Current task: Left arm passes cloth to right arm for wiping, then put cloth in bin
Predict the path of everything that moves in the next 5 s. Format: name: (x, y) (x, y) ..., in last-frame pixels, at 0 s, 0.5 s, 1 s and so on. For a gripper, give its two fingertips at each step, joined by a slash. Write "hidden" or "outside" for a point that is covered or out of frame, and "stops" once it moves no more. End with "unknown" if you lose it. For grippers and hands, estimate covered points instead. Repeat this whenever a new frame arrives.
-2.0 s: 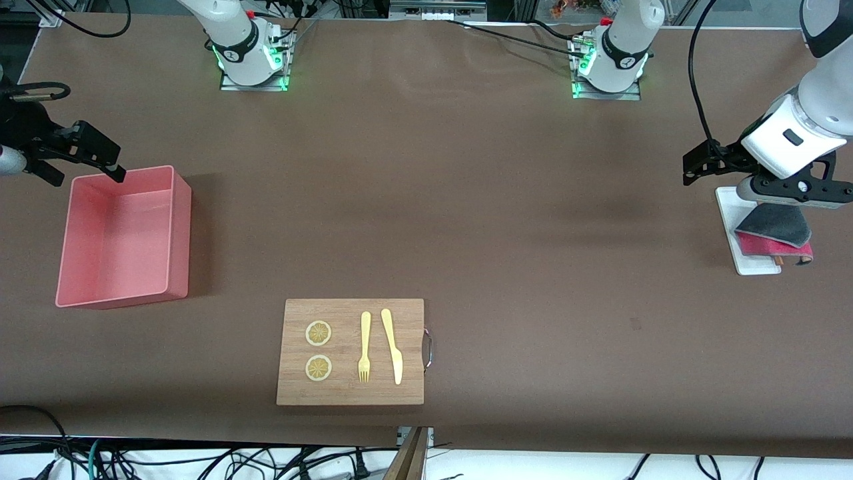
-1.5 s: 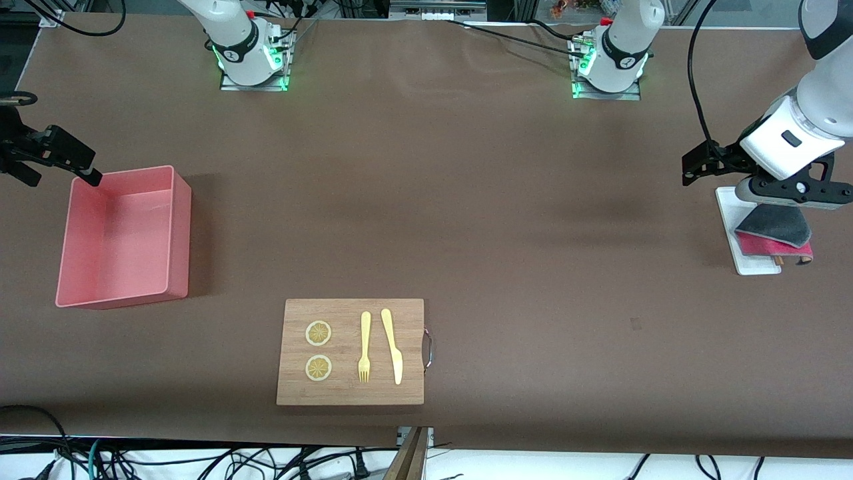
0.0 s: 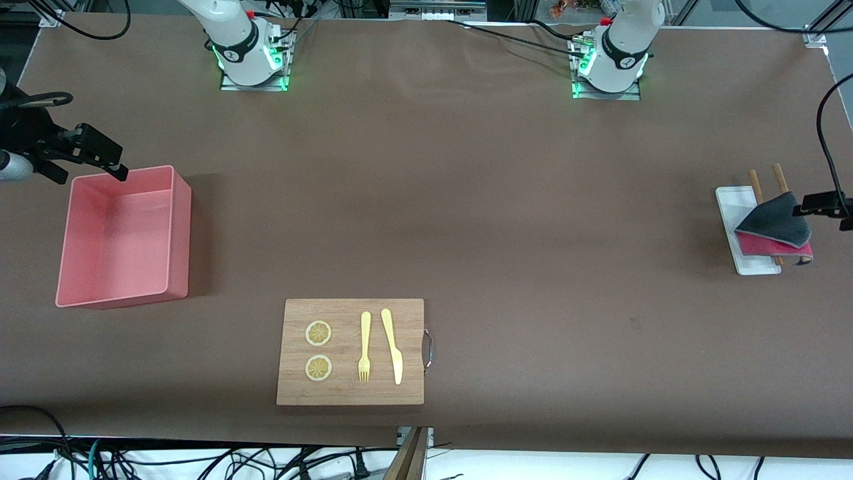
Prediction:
robot's left gripper: (795, 211)/(839, 224) (799, 228)/(836, 243) (798, 228)/(825, 245) (792, 228)/(814, 243) (791, 230)/(809, 242) (794, 229)/(811, 240) (796, 229)/(804, 234) (794, 228)/(802, 233) (794, 228)/(802, 233) (793, 228)/(801, 234) (795, 230)/(796, 230)
robot's right gripper: (68, 179)/(123, 176) (75, 185)/(129, 182) (75, 185)/(129, 182) (75, 185)/(129, 183) (71, 185)/(124, 183) (66, 182)/(119, 180) (60, 177)/(115, 174) (58, 177)/(112, 174) (65, 174)/(119, 166) (95, 170)/(141, 136) (165, 211)/(177, 160)

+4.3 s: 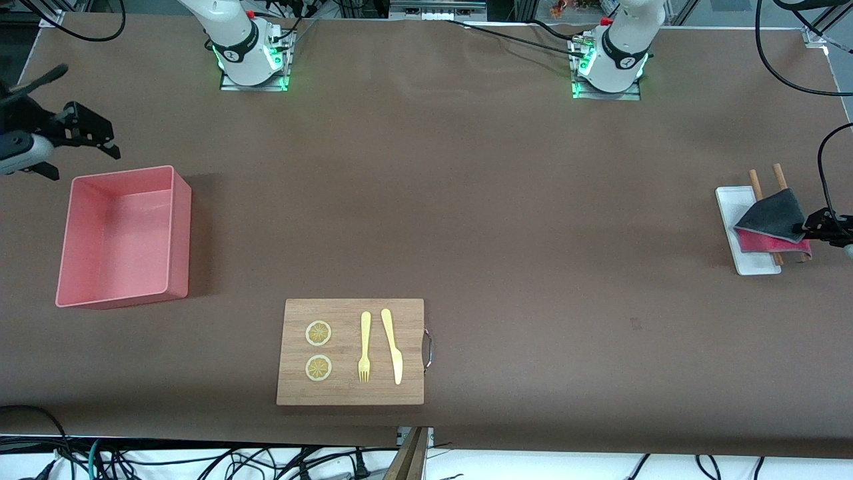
grey and pink cloth: (773, 224) (775, 226) (777, 228) (747, 224) (665, 210) (590, 202) (526, 203) (475, 204) (453, 205) stops
robot's left gripper: (794, 228)/(802, 234) (794, 229)/(798, 232) (797, 224)/(797, 224) (809, 189)/(809, 190) (740, 170)/(740, 170) (598, 189)/(599, 189) (498, 190)/(498, 191) (448, 163)/(448, 164) (437, 163)/(438, 164) stops
robot's right gripper: (62, 174)/(117, 154) (129, 188)/(155, 140) (207, 231)/(207, 183) (266, 239)/(259, 196) (329, 238)/(322, 192) (404, 241)/(402, 193) (444, 232)/(444, 185) (450, 235)/(450, 191) (451, 234)/(452, 192) (442, 234)/(444, 194) (449, 220)/(450, 209)

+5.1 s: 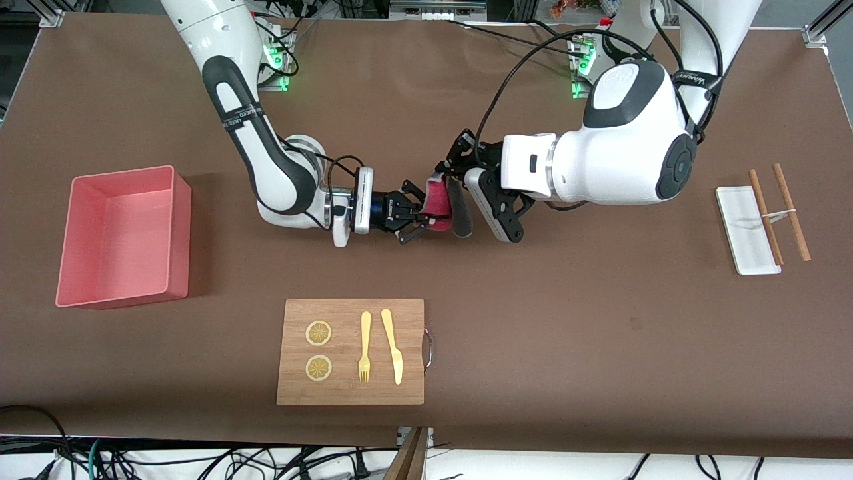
grey and pink cloth: (446, 205) (435, 209) (383, 221) (326, 217) (274, 208) (252, 226) (257, 233) (272, 243) (331, 261) (339, 258) (346, 255)
robot's left gripper: (441, 165)/(441, 166) (440, 163)/(443, 169) (460, 152)/(484, 188) (573, 182)/(612, 215) (664, 211)/(715, 235) (674, 184)/(726, 188) (686, 165)/(739, 170) (680, 165)/(733, 171) (678, 165)/(730, 171) stops
robot's right gripper: (449, 218)/(449, 212) (428, 227)/(428, 226) (394, 232)/(394, 231) (311, 216)/(312, 215) (258, 187)/(258, 186) (239, 197)/(239, 197) (239, 221)/(239, 221) (286, 231)/(286, 231) (361, 229)/(362, 229) (405, 226)/(405, 226) (319, 248)/(320, 248)

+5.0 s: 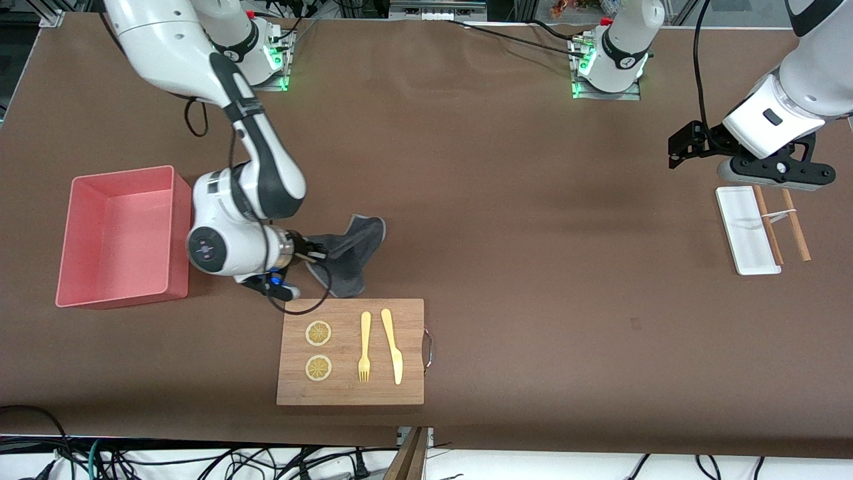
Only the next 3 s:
grey and pink cloth: (346, 255) (285, 247) (223, 240) (161, 232) (156, 234) (153, 235) (150, 237)
robot's right gripper: (319, 248)/(319, 248) (246, 249)/(246, 249) (193, 236)/(193, 236) (128, 202)/(129, 202) (53, 172)/(53, 172) (63, 189)/(78, 188) (37, 190)/(89, 187)

